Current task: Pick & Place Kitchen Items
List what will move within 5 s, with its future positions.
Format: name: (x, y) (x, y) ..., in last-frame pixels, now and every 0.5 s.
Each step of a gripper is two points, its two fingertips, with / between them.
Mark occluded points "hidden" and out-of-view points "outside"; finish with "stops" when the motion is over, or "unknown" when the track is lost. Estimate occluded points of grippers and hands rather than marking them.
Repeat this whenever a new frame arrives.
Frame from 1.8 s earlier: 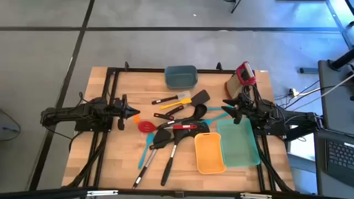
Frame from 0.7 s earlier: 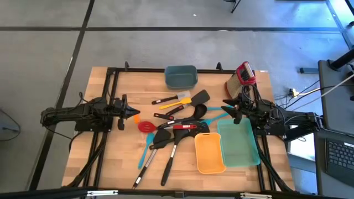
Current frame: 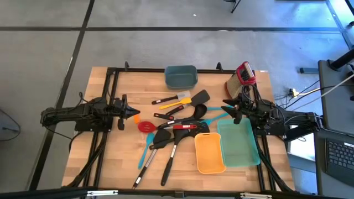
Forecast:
robot's left gripper: (140, 113)/(140, 113) (140, 113)/(140, 113) (140, 113)/(140, 113) (140, 113)/(140, 113) (140, 110)/(140, 110) (140, 105)/(140, 105) (129, 84)/(129, 84) (128, 83)/(128, 83) (126, 80)/(126, 80) (126, 80)/(126, 80) (130, 87)/(130, 87)
robot's right gripper: (222, 107)/(223, 101) (222, 107)/(223, 101) (222, 106)/(223, 101) (222, 104)/(222, 102) (223, 103)/(223, 100) (230, 94)/(228, 92) (235, 91)/(232, 89) (250, 84)/(243, 81) (240, 81)/(233, 77) (223, 78)/(217, 76) (213, 77)/(208, 75)

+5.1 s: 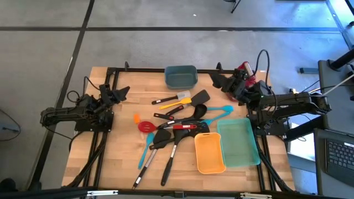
robot's left gripper: (130, 88)/(130, 88) (127, 88)/(127, 88) (138, 91)/(138, 91) (147, 100)/(147, 100) (159, 103)/(159, 103) (169, 110)/(169, 110) (171, 109)/(171, 109) (172, 107)/(172, 107) (173, 103)/(173, 103) (172, 103)/(172, 103) (179, 122)/(179, 122)
robot's right gripper: (214, 73)/(209, 71) (206, 79)/(201, 74) (203, 81)/(199, 76) (200, 87)/(196, 81) (200, 89)/(196, 83) (194, 98)/(193, 93) (193, 99)/(194, 94) (192, 105)/(191, 101) (191, 107)/(190, 102) (191, 107)/(190, 101) (191, 110)/(191, 104)

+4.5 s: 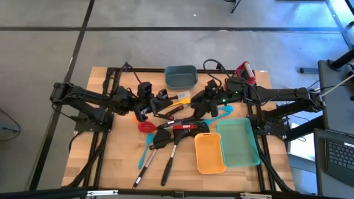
robot's left gripper: (172, 103)/(172, 103) (179, 122)/(179, 122) (174, 137)/(174, 137) (171, 140)/(171, 140) (167, 139)/(167, 139) (160, 139)/(160, 139) (154, 133)/(154, 133) (157, 126)/(157, 126) stops
robot's right gripper: (191, 107)/(190, 101) (191, 110)/(191, 104) (192, 114)/(193, 109) (194, 117)/(195, 111) (191, 128)/(193, 122) (189, 130)/(191, 123) (188, 129)/(189, 122) (189, 129)/(189, 121) (187, 131)/(187, 123) (186, 128)/(187, 119) (187, 128)/(187, 119)

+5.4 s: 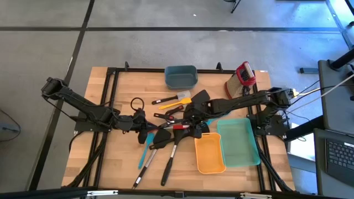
red slotted spoon: (165, 127) (165, 127) (165, 127) (165, 127) (165, 126) (165, 125) (164, 125) (161, 125) (158, 126) (156, 122) (154, 117)
robot's left gripper: (157, 127)/(158, 127) (158, 126)/(158, 126) (158, 126)/(158, 126) (157, 126)/(157, 126) (157, 128)/(157, 128) (157, 128)/(157, 128) (157, 127)/(157, 127) (157, 120)/(157, 120) (155, 110)/(155, 110) (149, 100)/(149, 100) (145, 95)/(145, 95)
robot's right gripper: (188, 129)/(188, 121) (186, 132)/(186, 124) (183, 131)/(184, 123) (184, 132)/(185, 124) (184, 131)/(185, 123) (185, 128)/(186, 122) (185, 127)/(186, 125) (186, 130)/(186, 128) (178, 129)/(179, 126) (176, 122)/(176, 119) (174, 118)/(174, 115)

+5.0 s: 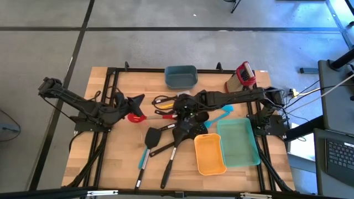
red slotted spoon: (154, 117) (154, 96) (156, 94) (157, 92) (158, 90) (161, 87) (170, 78) (177, 87) (183, 100) (189, 113) (207, 131)
robot's left gripper: (145, 95)/(145, 95) (148, 102)/(148, 102) (150, 117)/(150, 117) (141, 136)/(141, 136) (144, 150)/(144, 150) (157, 152)/(157, 152) (168, 130)/(168, 130) (170, 116)/(170, 116) (170, 110)/(170, 110) (170, 113)/(170, 113) (169, 121)/(169, 121)
robot's right gripper: (174, 118)/(174, 115) (175, 100)/(176, 97) (176, 94)/(177, 91) (176, 96)/(177, 92) (176, 95)/(178, 92) (181, 91)/(182, 88) (191, 83)/(192, 79) (208, 84)/(210, 81) (208, 92)/(211, 89) (210, 124)/(213, 122) (230, 159)/(233, 157)

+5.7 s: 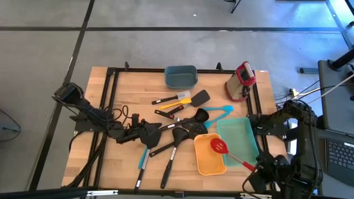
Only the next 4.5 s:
red slotted spoon: (235, 158) (237, 164) (242, 162) (245, 147) (247, 141) (247, 138) (245, 134) (244, 129) (243, 132) (242, 136)
mint green tray: (238, 142) (238, 142) (238, 142) (238, 141) (238, 140) (237, 139) (236, 133) (235, 127) stops
teal silicone spoon: (215, 120) (215, 120) (215, 120) (215, 120) (215, 120) (215, 120) (214, 116) (214, 112) stops
robot's left gripper: (162, 125)/(162, 125) (158, 127)/(158, 127) (158, 127)/(158, 127) (158, 128)/(158, 129) stops
robot's right gripper: (255, 173)/(258, 171) (259, 179)/(262, 177) (268, 175)/(270, 173) (269, 156)/(271, 154) (269, 149)/(271, 148) (261, 145)/(264, 144) (256, 140)/(259, 140) (252, 143)/(256, 142) (250, 146)/(255, 144) (245, 144)/(250, 141)

